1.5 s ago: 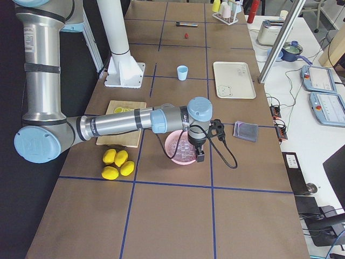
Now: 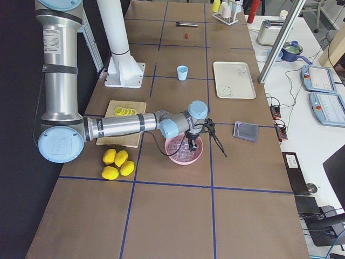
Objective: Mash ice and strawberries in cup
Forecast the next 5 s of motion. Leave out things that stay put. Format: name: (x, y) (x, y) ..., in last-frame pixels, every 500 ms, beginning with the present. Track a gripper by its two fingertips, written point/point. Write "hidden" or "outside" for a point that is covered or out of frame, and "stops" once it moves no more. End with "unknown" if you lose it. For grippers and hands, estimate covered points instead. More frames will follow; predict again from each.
clear ice cube: (191, 150) (191, 150) (192, 149) (196, 141) (201, 115) (201, 89) (189, 69) (184, 68) (180, 68) hidden hidden
robot's right gripper: (188, 138)/(190, 149) (186, 141)/(189, 151) (187, 144)/(188, 149) (193, 140)/(194, 144) (205, 115)/(206, 119) (202, 87)/(202, 90) (188, 66)/(188, 68) (180, 63)/(179, 66) (182, 66)/(181, 68) (183, 66)/(182, 69) (186, 62)/(184, 70)

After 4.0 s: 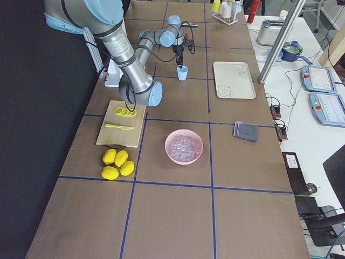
clear ice cube: (181, 151) (181, 151) (181, 151) (181, 151) (181, 151) (181, 151) (181, 151) (181, 151) (180, 149) (181, 139) (188, 113)
robot's right gripper: (182, 66)/(181, 68) (183, 66)/(182, 69) (187, 62)/(185, 70) (196, 76)/(196, 86) (190, 106)/(193, 118) (179, 129)/(182, 143) (178, 140)/(180, 153) (178, 140)/(180, 151) (177, 142)/(179, 150) (178, 143)/(179, 147) (190, 120)/(191, 124)

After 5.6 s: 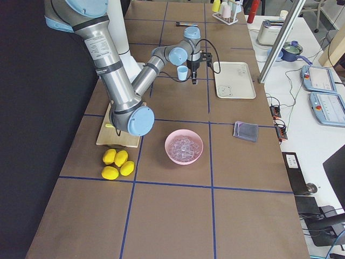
clear ice cube: (195, 84) (189, 77) (183, 71) (180, 68) hidden hidden hidden hidden hidden hidden hidden
robot's right gripper: (194, 81)/(194, 84) (187, 66)/(187, 69) (182, 66)/(182, 68) (181, 66)/(180, 70) (186, 63)/(184, 72) (195, 81)/(196, 90) (191, 105)/(194, 117) (183, 130)/(185, 144) (184, 141)/(185, 152) (184, 142)/(185, 151) (183, 145)/(184, 150)

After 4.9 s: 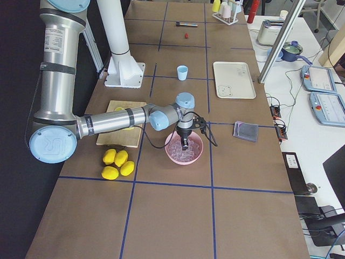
clear ice cube: (185, 149) (189, 136) (193, 123) (195, 106) (187, 77) hidden hidden hidden hidden hidden hidden
robot's right gripper: (183, 144)/(184, 151) (182, 146)/(183, 150) (186, 137)/(187, 141) (195, 98)/(195, 102) (187, 67)/(186, 70) (183, 61)/(183, 63) (182, 61)/(181, 65) (185, 57)/(182, 65) (204, 69)/(204, 78) (221, 102)/(226, 115) (201, 150)/(208, 167)

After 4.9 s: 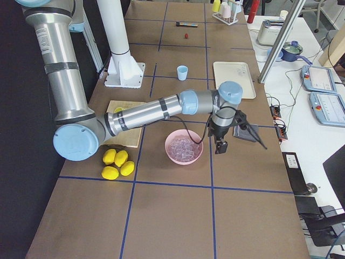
robot's left gripper: outside/(187, 2) outside/(189, 1) outside/(197, 0) (199, 4)/(197, 8) (194, 18)/(192, 23) (191, 30)/(189, 35) (189, 33)/(187, 38) (188, 34)/(187, 39) (187, 36)/(187, 38) (188, 35)/(187, 37) (188, 30)/(188, 32)
robot's right gripper: (208, 139)/(215, 155) (178, 172)/(180, 193) (171, 178)/(172, 198) stops

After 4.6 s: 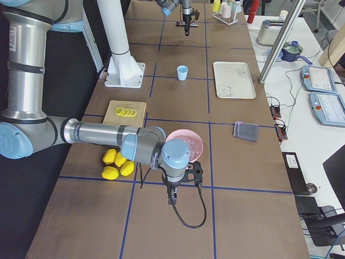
red strawberry: (187, 34) (185, 39) (184, 44) (182, 52) hidden hidden hidden hidden hidden hidden hidden
robot's left gripper: (188, 35)/(187, 37) (189, 29)/(188, 31) (186, 34)/(186, 36) (183, 52)/(184, 54) (182, 62)/(182, 64) (182, 61)/(182, 66) (182, 55)/(182, 62) (194, 32)/(192, 38) (201, 5)/(198, 11) outside/(193, 1) (196, 0)/(195, 5)

